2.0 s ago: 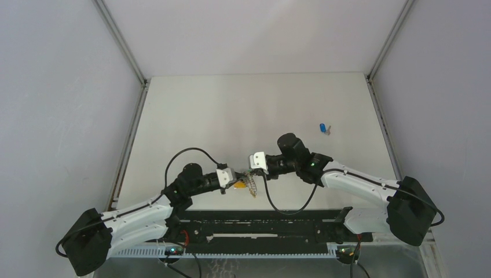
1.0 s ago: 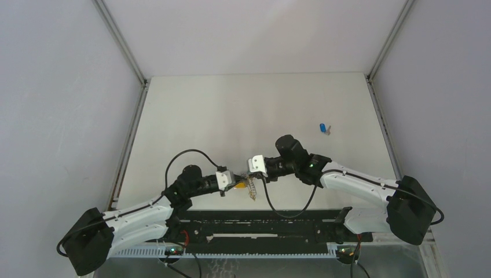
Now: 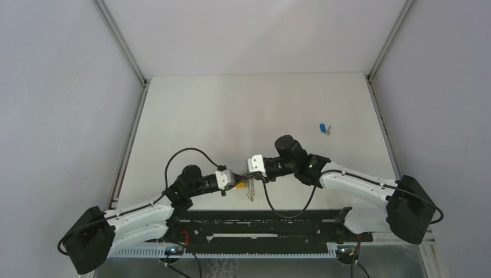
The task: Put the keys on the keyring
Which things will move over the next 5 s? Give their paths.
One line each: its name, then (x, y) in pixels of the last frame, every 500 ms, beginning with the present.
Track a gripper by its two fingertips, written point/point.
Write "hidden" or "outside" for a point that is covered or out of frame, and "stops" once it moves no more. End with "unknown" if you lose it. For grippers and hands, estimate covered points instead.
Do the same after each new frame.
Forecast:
robot's right gripper: (247, 178)/(247, 176) (251, 177)/(251, 172) (252, 176)/(252, 172) (251, 174)/(251, 173) (250, 176)/(250, 175) (250, 177)/(250, 177) (249, 175)/(249, 174) (247, 173)/(247, 173) (255, 171)/(255, 167) (254, 166)/(254, 161) (248, 173)/(248, 169)

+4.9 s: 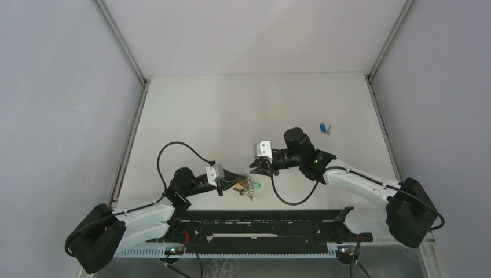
keyring with colourful tagged keys: (247, 187) (247, 187) (247, 185) (248, 185) (253, 174) (255, 177) (256, 180) stops
robot's left gripper: (245, 177)/(245, 177) (245, 176)/(245, 176) (245, 175)/(245, 175) (245, 175)/(245, 175) (240, 169)/(242, 174) (245, 166)/(247, 170) (253, 166)/(254, 168) (256, 168)/(257, 170) stops
robot's right gripper: (249, 172)/(249, 168) (246, 176)/(246, 172) (246, 176)/(245, 173) (247, 174)/(247, 173) (255, 163)/(255, 163) (259, 168)/(259, 168) stops

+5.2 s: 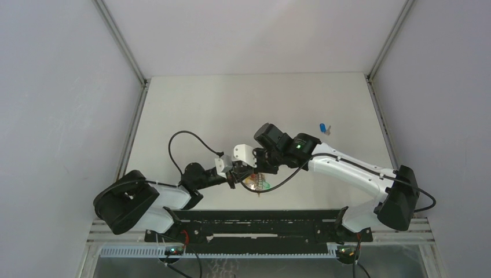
robot's left gripper: (257, 169)/(257, 169) (255, 167)/(255, 167) (255, 166)/(255, 166) (254, 165)/(254, 165) (255, 166)/(255, 166) (255, 165)/(255, 165) (252, 160)/(253, 164) (247, 163)/(249, 168) (248, 161)/(250, 165) (251, 158)/(253, 162) (253, 162)/(255, 166)
robot's right gripper: (258, 170)/(258, 169) (261, 165)/(262, 161) (262, 165)/(263, 161) (262, 157)/(263, 152) (259, 165)/(259, 160) (257, 166)/(256, 165) (257, 167)/(257, 166) (260, 161)/(260, 161) (260, 164)/(260, 163) stops

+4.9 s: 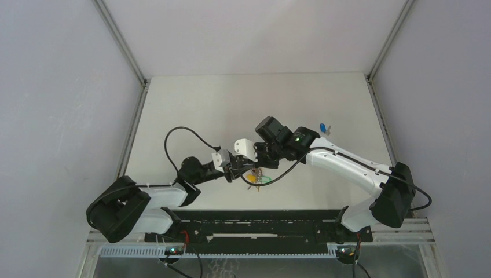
robot's right gripper: (259, 165)/(259, 165) (258, 166)/(258, 165) (258, 165)/(258, 165) (258, 165)/(258, 165) (257, 165)/(257, 164) (255, 165)/(255, 164) (255, 164)/(255, 162) (260, 160)/(261, 155) (257, 159)/(257, 155) (258, 159)/(258, 158) (257, 161)/(257, 160)

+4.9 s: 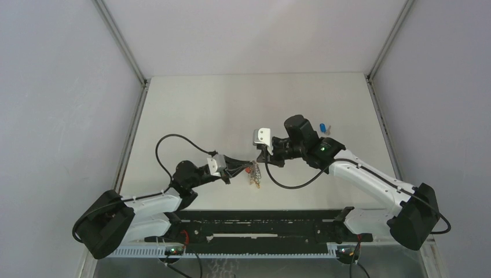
keyring with colourful tagged keys: (254, 173) (253, 173) (254, 174) (254, 175) (254, 177) (255, 180) (257, 176) (260, 176) (262, 179) stops
robot's left gripper: (252, 162)/(252, 162) (251, 163)/(251, 163) (252, 164)/(252, 164) (252, 164)/(252, 164) (252, 165)/(252, 166) (247, 166)/(250, 171) (247, 168)/(250, 172) (244, 165)/(247, 169) (249, 167)/(251, 171) stops
robot's right gripper: (258, 160)/(258, 159) (260, 161)/(260, 159) (256, 160)/(256, 155) (254, 165)/(253, 160) (253, 165)/(253, 165) (255, 169)/(255, 169) (258, 166)/(258, 165) (259, 165)/(259, 164) (257, 172)/(257, 172) stops

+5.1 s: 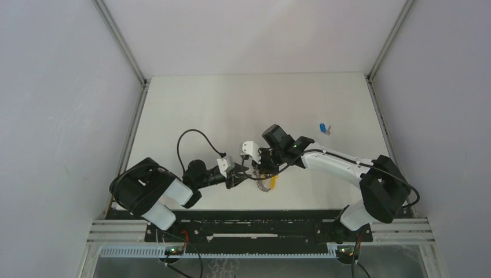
robot's right gripper: (259, 173)/(259, 172) (258, 172)/(258, 172) (258, 173)/(258, 173) (257, 173)/(257, 173) (260, 166)/(261, 162) (261, 171)/(262, 168) (259, 171)/(260, 169) stops

